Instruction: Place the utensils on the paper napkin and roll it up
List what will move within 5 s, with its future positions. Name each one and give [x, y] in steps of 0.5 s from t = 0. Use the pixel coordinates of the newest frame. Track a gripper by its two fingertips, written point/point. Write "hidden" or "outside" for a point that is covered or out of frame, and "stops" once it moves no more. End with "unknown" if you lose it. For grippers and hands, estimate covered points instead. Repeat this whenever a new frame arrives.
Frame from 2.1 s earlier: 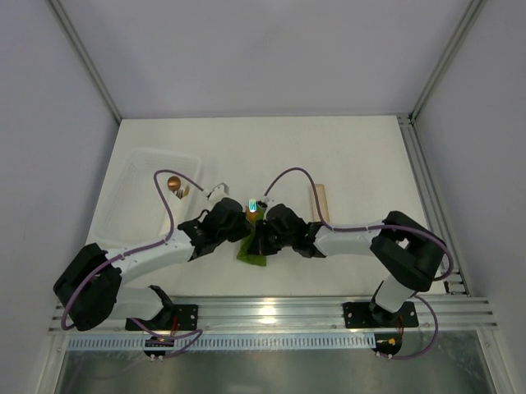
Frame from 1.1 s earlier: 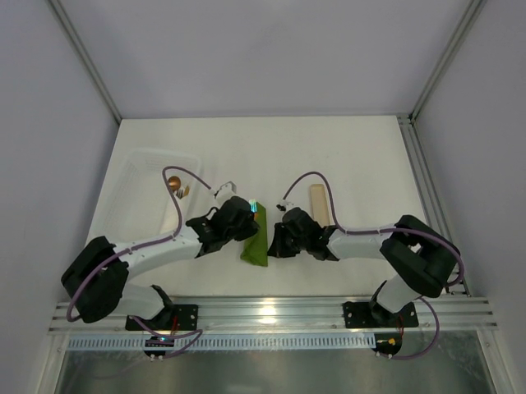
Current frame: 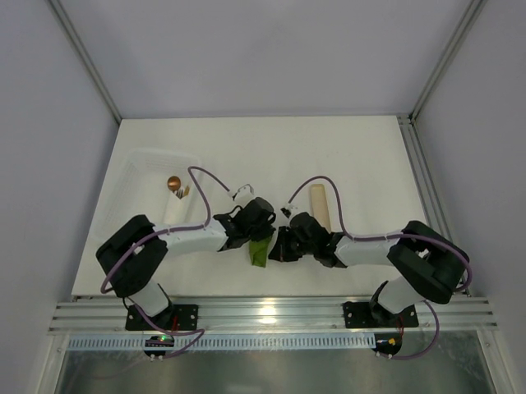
robot's left gripper: [273, 229]/[273, 229] [274, 230]/[274, 230] [282, 228]/[282, 228] [282, 234]/[282, 234] [279, 234]/[279, 234] [278, 236]/[278, 236] stops
robot's right gripper: [269, 256]/[269, 256] [276, 250]/[276, 250] [268, 256]/[272, 254] [268, 256]/[268, 256] [267, 256]/[267, 256] [261, 260]/[261, 260] [256, 261]/[256, 261] [254, 263]/[254, 263] [252, 262]/[252, 262] [256, 262]/[256, 262] [281, 236]/[283, 236]

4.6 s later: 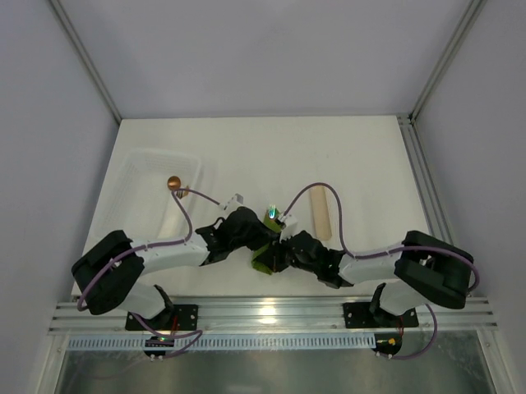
robot's left gripper: [277, 235]/[277, 235] [276, 238]/[276, 238] [277, 239]/[277, 239] [273, 244]/[273, 244] [275, 243]/[275, 243] [275, 243]/[275, 243] [275, 243]/[275, 243] [272, 243]/[273, 242] [271, 242]/[276, 242] [268, 239]/[277, 239] [271, 258]/[271, 258]
robot's right gripper: [257, 257]/[258, 257] [289, 233]/[293, 232] [284, 240]/[293, 242] [275, 228]/[285, 232] [274, 234]/[284, 238] [270, 238]/[279, 242] [267, 236]/[272, 239] [266, 237]/[268, 239] stops

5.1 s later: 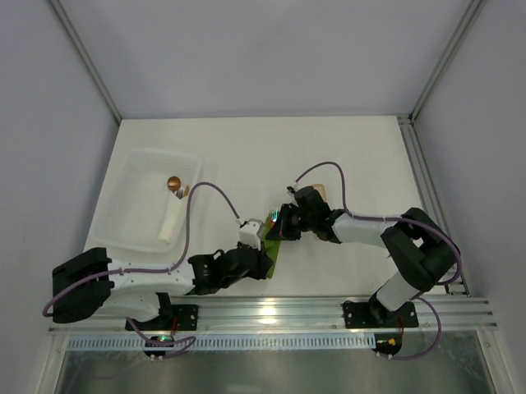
green paper napkin: [266, 247] [267, 247] [267, 247] [268, 247] [272, 246] [275, 246] [280, 246] stops
iridescent metal fork: [266, 239] [268, 240] [268, 240] [269, 240] hidden [276, 241] [280, 242] stops
robot's left gripper: [273, 261]/[273, 261] [264, 259]/[264, 259] [260, 259]/[260, 259] [260, 260]/[260, 260] [261, 262]/[261, 262] [260, 262]/[260, 262] [260, 261]/[260, 261] [261, 260]/[261, 260] [256, 268]/[256, 268] [248, 250]/[248, 250] [260, 245]/[260, 245]
robot's right gripper: [267, 237]/[267, 237] [267, 236]/[267, 236] [266, 236]/[266, 236] [266, 236]/[266, 236] [270, 233]/[270, 233] [278, 239]/[278, 239] [288, 247]/[288, 247] stops

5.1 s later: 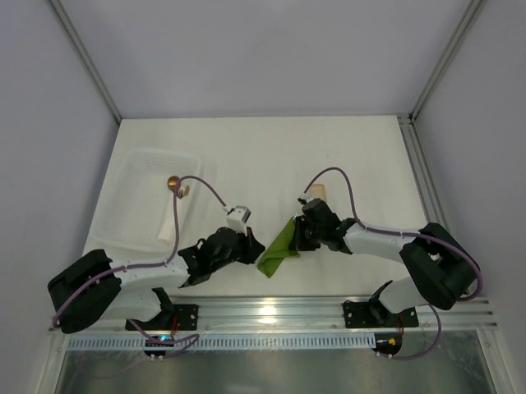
robot's left gripper: [264, 247]/[264, 247] [270, 251]/[270, 251] [268, 258]/[268, 258] [271, 265]/[271, 265] [277, 269]/[277, 269] [279, 268]/[279, 268] [279, 268]/[279, 268] [278, 269]/[278, 269] [277, 276]/[277, 276] [274, 286]/[274, 286] [264, 264]/[268, 267]
robot's right gripper: [291, 247]/[291, 247] [290, 247]/[290, 247] [290, 247]/[290, 247] [290, 246]/[290, 246] [286, 240]/[289, 239] [285, 229]/[292, 227] [276, 253]/[276, 253] [268, 254]/[268, 254] [266, 254]/[266, 254] [264, 252]/[264, 252] [263, 250]/[263, 250]

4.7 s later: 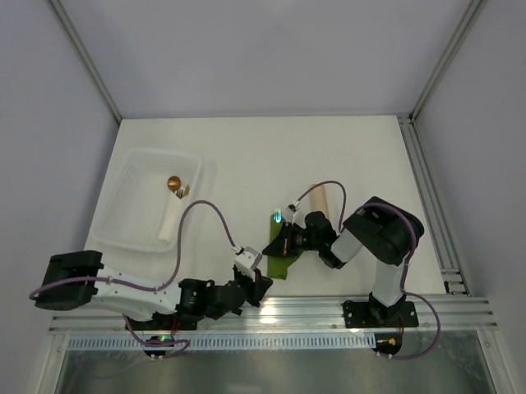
robot's left gripper: [272, 279]/[272, 280] [271, 269]/[271, 269] [283, 270]/[283, 270] [281, 270]/[281, 270] [281, 269]/[281, 269] [281, 268]/[281, 268] [282, 268]/[282, 268] [283, 268]/[283, 268] [283, 268]/[283, 268] [283, 268]/[283, 268] [276, 270]/[278, 271]
robot's right gripper: [263, 251]/[263, 251] [263, 250]/[263, 250] [262, 250]/[262, 250] [262, 250]/[262, 250] [261, 250]/[261, 250] [261, 245]/[261, 245] [261, 233]/[261, 233] [261, 221]/[261, 221] [263, 210]/[263, 210] [272, 240]/[272, 240] [270, 244]/[270, 244]

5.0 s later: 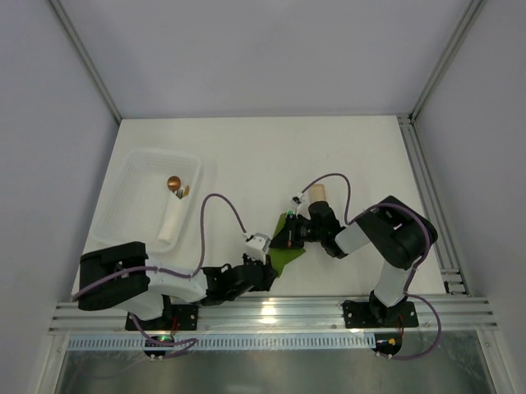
green paper napkin: [284, 245] [285, 245] [286, 245] [287, 244] [287, 244] [285, 242] [283, 242] [278, 241] [271, 239] stops
iridescent metal fork: [281, 238] hidden hidden hidden [282, 238] [282, 238] [281, 238] [277, 236] [269, 233] stops
robot's left gripper: [275, 271]/[278, 272] [273, 259]/[274, 260] [282, 260]/[282, 260] [281, 261]/[281, 261] [281, 261]/[281, 261] [280, 261]/[280, 261] [278, 261]/[278, 261] [275, 259]/[275, 259] [273, 257]/[273, 257] [269, 256]/[269, 256] [261, 252]/[262, 252]
robot's right gripper: [270, 244]/[270, 244] [268, 243]/[268, 243] [266, 241]/[266, 241] [269, 236]/[269, 236] [293, 241]/[297, 241] [297, 257]/[304, 260] [288, 257]/[296, 261] [279, 248]/[287, 253] [274, 239]/[282, 242] [278, 257]/[286, 260] [274, 257]/[282, 260]

